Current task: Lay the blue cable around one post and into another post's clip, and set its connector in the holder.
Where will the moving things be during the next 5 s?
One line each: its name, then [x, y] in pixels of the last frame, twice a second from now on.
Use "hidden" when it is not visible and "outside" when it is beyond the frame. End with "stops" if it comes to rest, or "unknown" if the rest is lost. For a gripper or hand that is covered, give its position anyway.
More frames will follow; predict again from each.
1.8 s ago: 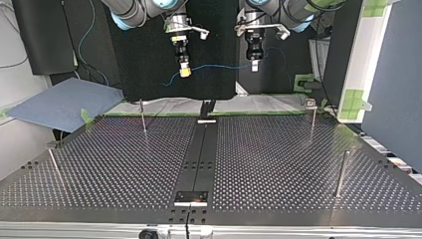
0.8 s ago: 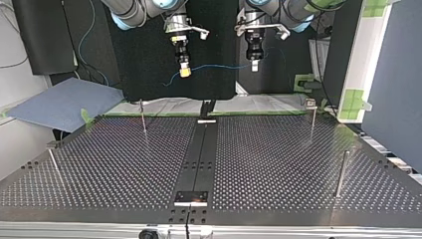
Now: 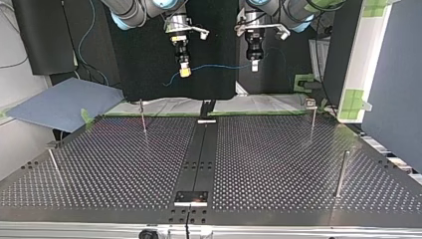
blue cable: [231, 67] [231, 67] [231, 67] [231, 67] [231, 67] [229, 67] [229, 67] [229, 67] [229, 70] [230, 73] [231, 79]
robot's left gripper: [254, 70] [254, 70] [254, 70] [254, 70] [254, 70] [254, 69] [254, 69] [254, 69] [256, 69] [261, 72] [268, 85]
robot's right gripper: [185, 72] [185, 72] [185, 72] [185, 72] [185, 72] [182, 72] [182, 72] [182, 72] [184, 72] [182, 73] [181, 83]

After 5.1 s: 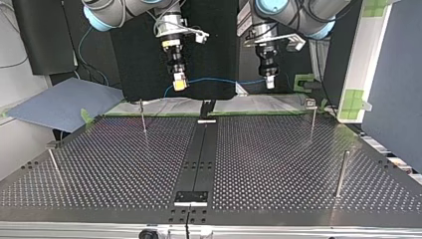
blue cable: [232, 81] [236, 92] [247, 97] [268, 104] [287, 113] [300, 127] [307, 136] [312, 141] [315, 145] [309, 142] [301, 143]
robot's left gripper: [270, 87] [283, 97] [303, 105] [344, 118] [376, 136] [387, 154] [410, 165] [404, 172] [397, 180] [381, 177] [369, 175]
robot's right gripper: [181, 85] [180, 97] [187, 101] [199, 110] [224, 111] [230, 124] [242, 138] [251, 139] [257, 139] [254, 139] [250, 140]

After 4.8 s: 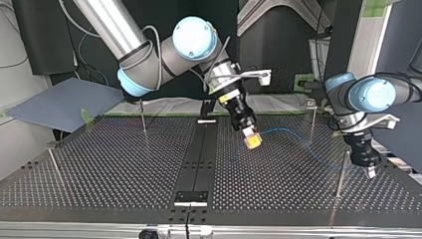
blue cable: [303, 142] [297, 144] [296, 143] [295, 142] [294, 142] [288, 140] [277, 142] [269, 142] [261, 143] [253, 143] [249, 131]
robot's left gripper: [371, 175] [366, 175] [366, 175] [365, 175] [363, 173] [361, 172] [351, 169] [347, 169] [346, 168] [343, 168] [342, 167]
robot's right gripper: [252, 139] [247, 137] [244, 132] [244, 131] [244, 131] [233, 127] [211, 127] [192, 122] [175, 115] [155, 106] [132, 97]

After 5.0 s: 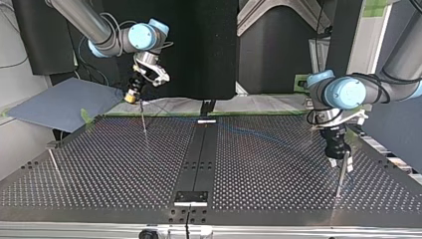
blue cable: [249, 131] [242, 129] [239, 130] [237, 133] [235, 130] [238, 132] stops
robot's right gripper: [132, 97] [119, 82] [118, 63] [113, 63] [99, 77] [106, 79] [113, 80] [109, 86] [109, 90] [108, 89] [105, 89]

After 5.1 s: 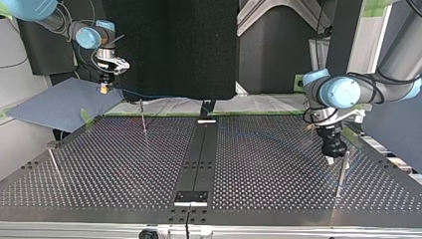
robot's left gripper: [338, 165] [335, 160] [340, 155] [348, 135] [353, 119] [373, 133] [390, 146] [388, 158] [380, 158] [357, 137] [353, 124]

